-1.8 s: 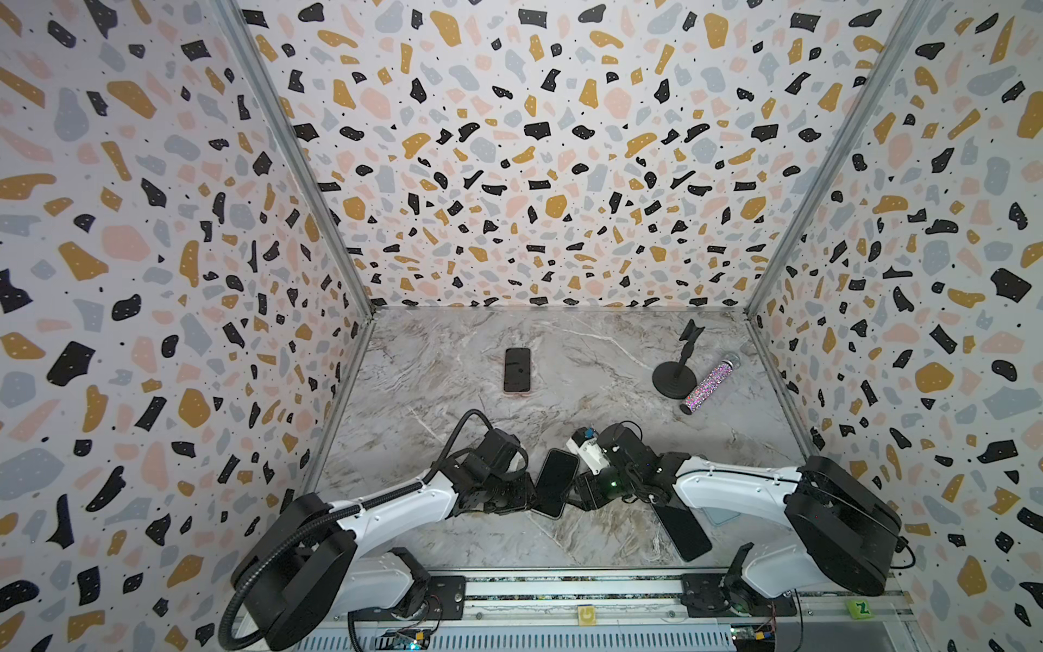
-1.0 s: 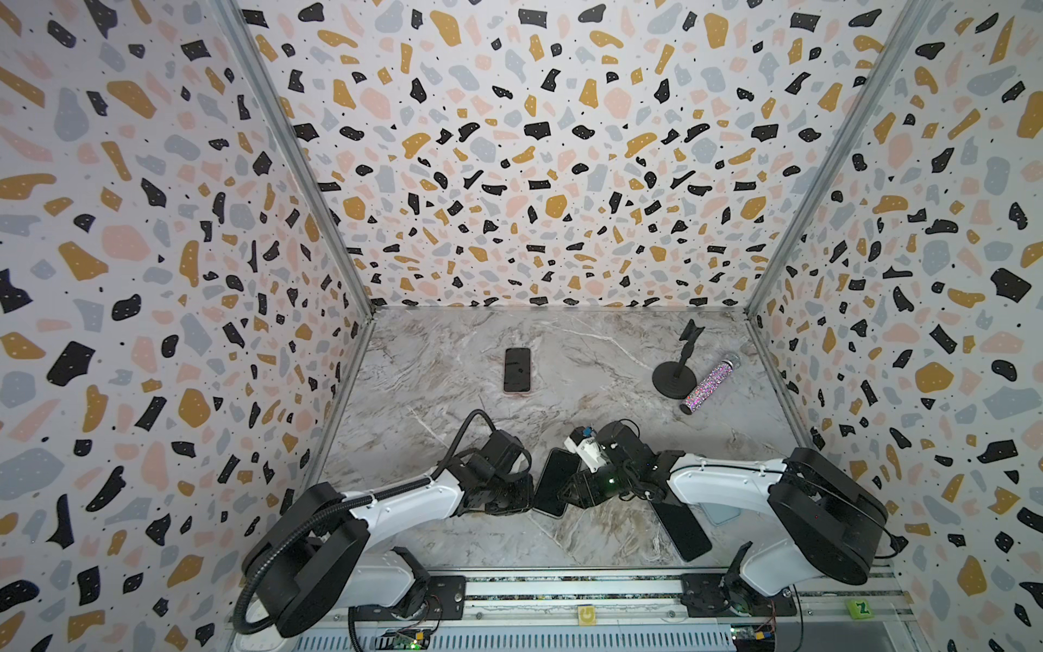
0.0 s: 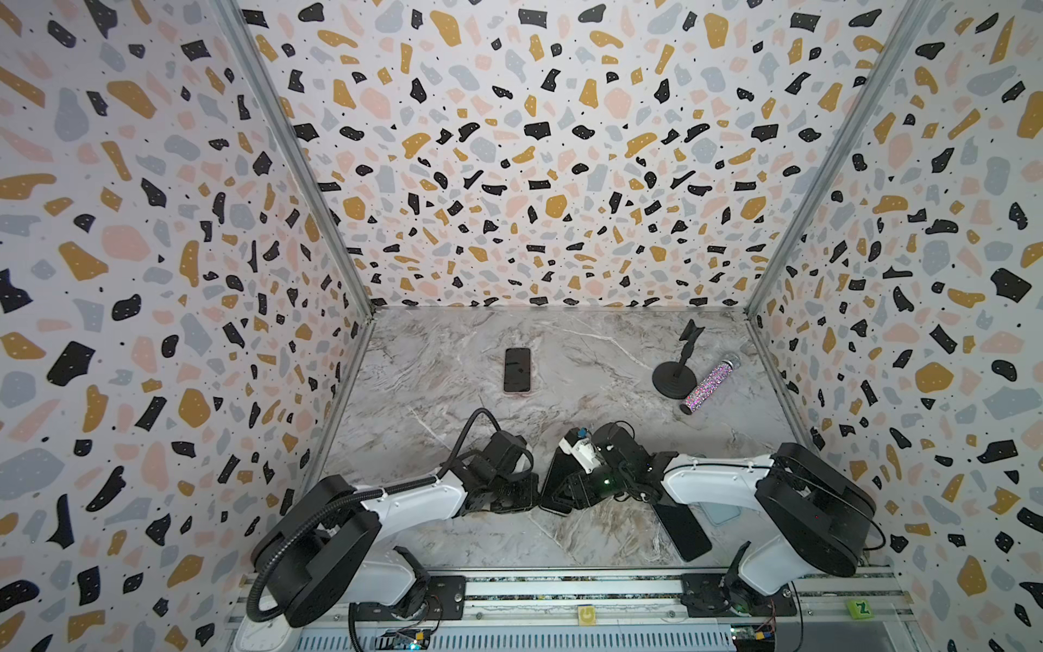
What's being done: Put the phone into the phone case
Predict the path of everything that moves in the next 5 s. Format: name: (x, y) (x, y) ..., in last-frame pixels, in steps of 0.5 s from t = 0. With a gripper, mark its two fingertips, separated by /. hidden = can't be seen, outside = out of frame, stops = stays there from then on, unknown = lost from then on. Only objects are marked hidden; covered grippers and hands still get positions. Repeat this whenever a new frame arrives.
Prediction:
robot's left gripper: (539, 501)/(540, 501) (534, 487)/(551, 485) (546, 499)/(559, 497) (556, 504)/(568, 501) stops
robot's right gripper: (553, 499)/(564, 493) (570, 492)/(581, 489) (583, 503)/(593, 503) (588, 508)/(593, 508) (587, 510)/(592, 510) (586, 509)/(590, 509) (586, 510)/(589, 510) (585, 511)/(588, 511) (584, 511)/(586, 511) (585, 494)/(591, 494) (581, 497)/(589, 496)

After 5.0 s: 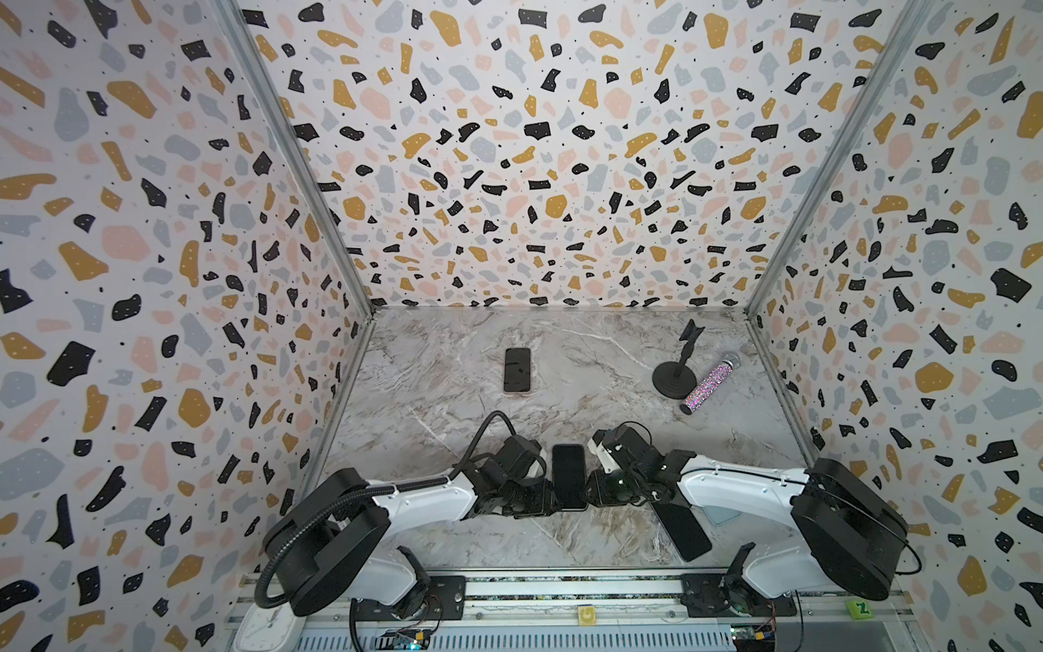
black phone in pale case: (569, 478) (567, 476) (569, 476) (570, 476) (570, 476) (570, 476) (570, 476) (571, 475) (572, 473) (567, 449) (558, 409)
robot's left gripper: (545, 508)/(562, 507) (552, 508)/(562, 506) (551, 504)/(565, 504) (554, 505)/(565, 505) (555, 505)/(558, 505) (543, 474)/(574, 476) (548, 465)/(590, 470) (550, 477)/(593, 480) (556, 479)/(587, 483) (554, 442)/(583, 445) (542, 380)/(568, 382)
robot's right gripper: (581, 497)/(589, 496) (574, 498)/(584, 497) (578, 498)/(590, 497) (577, 508)/(587, 507) (583, 507)/(587, 506) (588, 476)/(601, 475) (617, 461)/(641, 459) (616, 469)/(648, 467) stops

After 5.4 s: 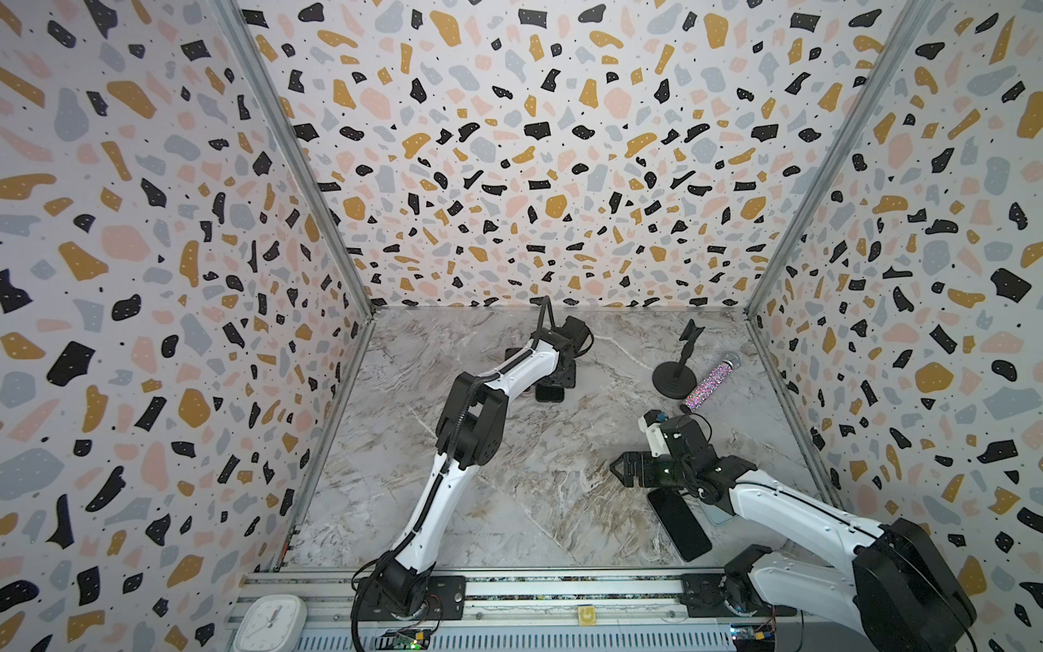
light blue phone case: (712, 496) (712, 496) (712, 496) (712, 496) (712, 496) (712, 496) (660, 496) (608, 496) stops
robot's left gripper: (540, 378)/(565, 381) (543, 375)/(568, 377) (539, 375)/(571, 377) (552, 409)/(587, 410) (551, 440)/(584, 442) (551, 445)/(584, 447) (547, 441)/(581, 443) (507, 455)/(540, 452) (511, 456)/(543, 452) (516, 459)/(548, 455) (519, 459)/(550, 456)
robot's right gripper: (612, 467)/(644, 466) (611, 466)/(643, 466) (618, 472)/(652, 472) (654, 473)/(683, 480) (683, 478)/(704, 487) (698, 474)/(700, 474) (671, 441)/(671, 441) (585, 482)/(594, 482) (626, 483)/(663, 489) (662, 501)/(700, 519) (647, 515)/(686, 527)

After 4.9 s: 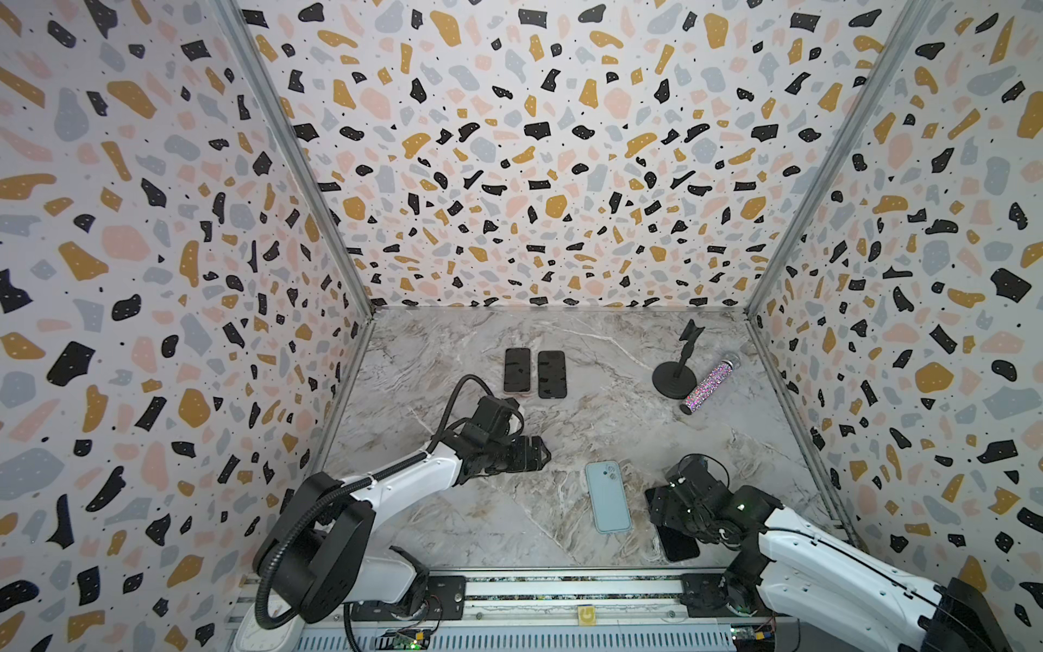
black phone: (671, 523) (664, 522) (657, 513) (653, 494) (652, 486) (652, 486) (652, 484) (655, 463) (655, 446) (654, 439) (654, 431)
robot's left gripper: (518, 460)/(549, 456) (520, 459)/(551, 456) (542, 449)/(570, 447) (607, 454)/(630, 453) (625, 461)/(643, 458) (639, 462)/(648, 460) (642, 462)/(644, 461) (641, 442)/(642, 441) (633, 429)/(634, 427) (628, 410)/(629, 409) (627, 412)/(628, 411)
robot's right gripper: (651, 511)/(689, 524) (640, 521)/(677, 527) (642, 509)/(674, 515) (638, 483)/(666, 489) (636, 482)/(663, 487) (636, 482)/(662, 487) (637, 482)/(664, 487) (654, 448)/(681, 463) (669, 439)/(679, 463) (669, 438)/(673, 461) (667, 439)/(666, 441)

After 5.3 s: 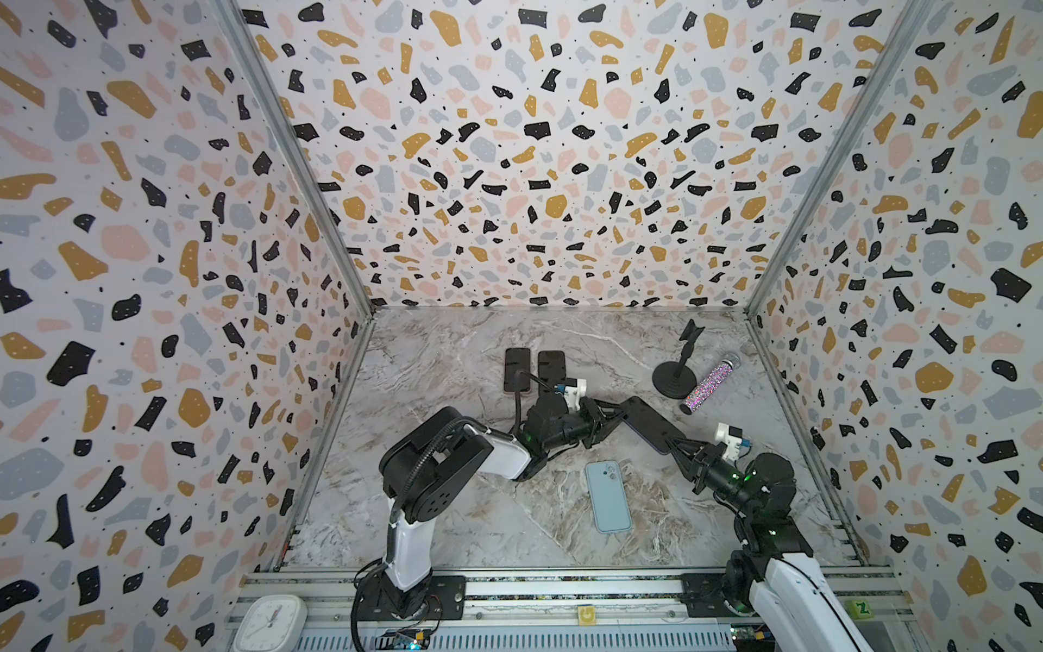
black phone: (654, 427) (654, 432) (655, 438) (655, 440) (655, 441) (634, 441) (592, 457) (572, 466) (562, 472) stops
light blue phone case: (608, 496) (608, 496) (608, 496) (608, 496) (613, 494) (585, 479) (557, 476) stops
robot's left gripper: (626, 415)/(629, 409) (593, 421)/(612, 423) (586, 451)/(604, 464) (586, 457)/(599, 467) (592, 463)/(596, 466) (549, 466)/(550, 466) (518, 476)/(523, 476) (510, 455)/(523, 451) (514, 456)/(531, 450) stops
robot's right gripper: (667, 438)/(666, 441) (664, 447)/(664, 450) (668, 446)/(668, 448) (668, 448)/(668, 451) (668, 449)/(668, 451) (664, 441)/(664, 443) (612, 461)/(613, 463) (591, 467)/(592, 469) (584, 470)/(585, 472) stops

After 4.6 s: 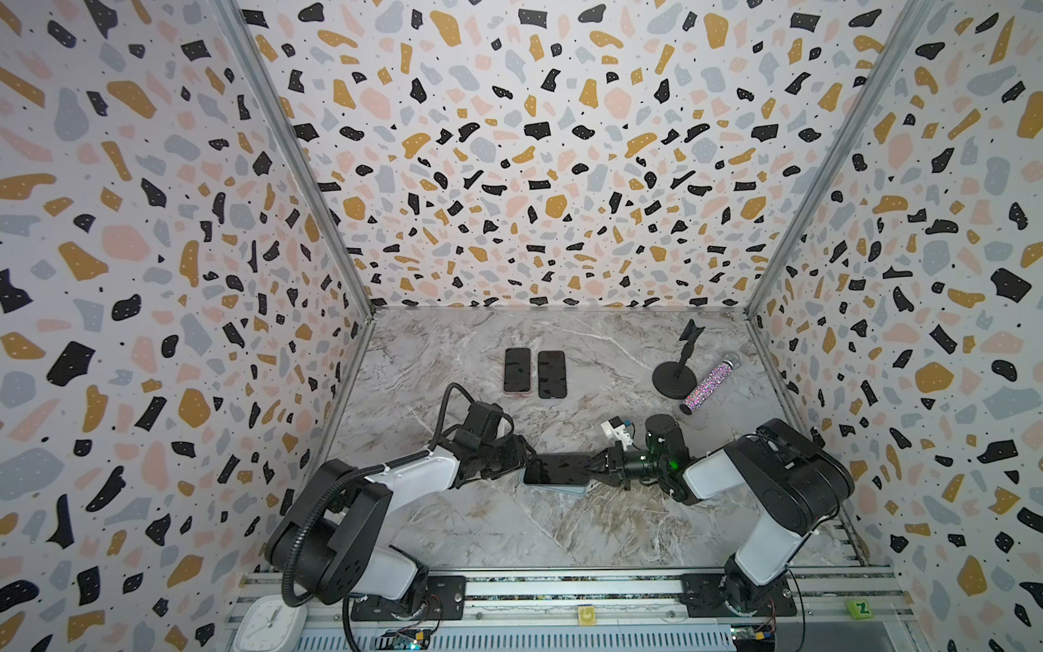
robot's left gripper: (516, 462)/(535, 455) (517, 465)/(536, 457) (521, 466)/(539, 458) (522, 466)/(538, 459) (521, 466)/(532, 461) (519, 471)/(530, 467) (517, 474)/(533, 469) (523, 482)/(537, 477) stops

